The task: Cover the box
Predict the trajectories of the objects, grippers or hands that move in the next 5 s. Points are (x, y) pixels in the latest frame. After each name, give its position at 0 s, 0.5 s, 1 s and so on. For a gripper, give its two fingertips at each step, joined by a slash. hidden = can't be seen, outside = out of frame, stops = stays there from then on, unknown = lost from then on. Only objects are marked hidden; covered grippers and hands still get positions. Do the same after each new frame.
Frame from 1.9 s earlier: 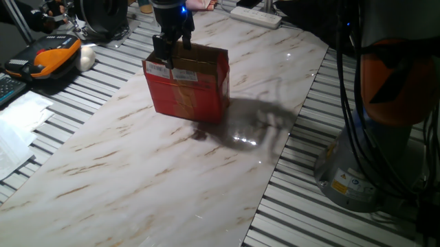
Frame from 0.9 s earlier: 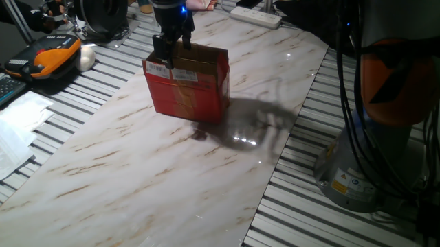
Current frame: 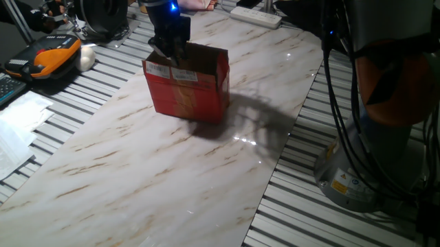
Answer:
gripper: (175, 64)/(184, 57) (180, 61)/(180, 61) (180, 61)/(180, 61) (180, 61)/(180, 61) (180, 61)/(180, 61) (179, 62)/(179, 62) (179, 62)/(179, 62) (180, 61)/(180, 61) (196, 55)/(196, 55) (210, 56)/(210, 56) (220, 56)/(220, 56)

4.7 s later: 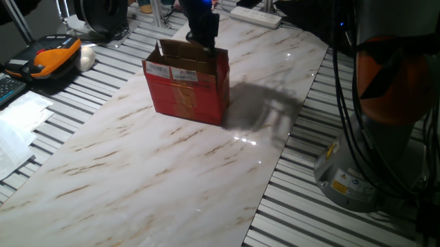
gripper: (214, 55)/(214, 55) (221, 58)/(221, 58) (215, 64)/(215, 64) (206, 70)/(206, 70) (202, 81)/(202, 81) (204, 84)/(204, 84) (195, 70)/(195, 70) (182, 60)/(182, 60) (182, 60)/(182, 60) (182, 60)/(182, 60) (169, 50)/(169, 50)

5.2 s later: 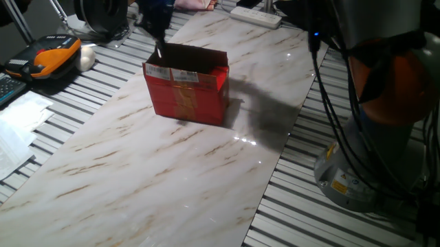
gripper: (163, 47)/(163, 47) (148, 48)/(148, 48) (144, 48)/(144, 48) (143, 50)/(143, 50) (142, 53)/(142, 53) (145, 55)/(145, 55) (147, 54)/(147, 54) (148, 57)/(148, 57) (153, 63)/(153, 63) (156, 72)/(156, 72) (157, 75)/(157, 75)

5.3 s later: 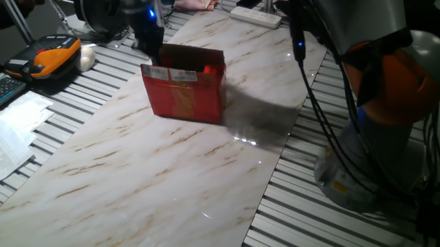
gripper: (156, 65)/(156, 65) (150, 56)/(150, 56) (149, 55)/(149, 55) (158, 63)/(158, 63) (158, 64)/(158, 64) (149, 54)/(149, 54) (155, 65)/(155, 65) (157, 71)/(157, 71) (157, 78)/(157, 78) (157, 81)/(157, 81) (157, 75)/(157, 75)

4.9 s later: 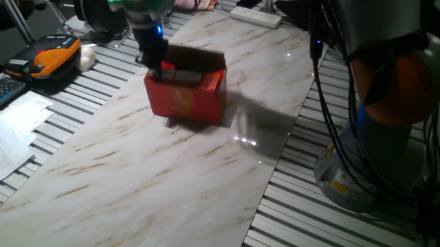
gripper: (157, 79)/(157, 79) (158, 59)/(158, 59) (165, 41)/(165, 41) (175, 38)/(175, 38) (179, 44)/(179, 44) (174, 51)/(174, 51) (171, 65)/(171, 65) (170, 72)/(170, 72) (169, 72)/(169, 72) (164, 58)/(164, 58) (156, 56)/(156, 56)

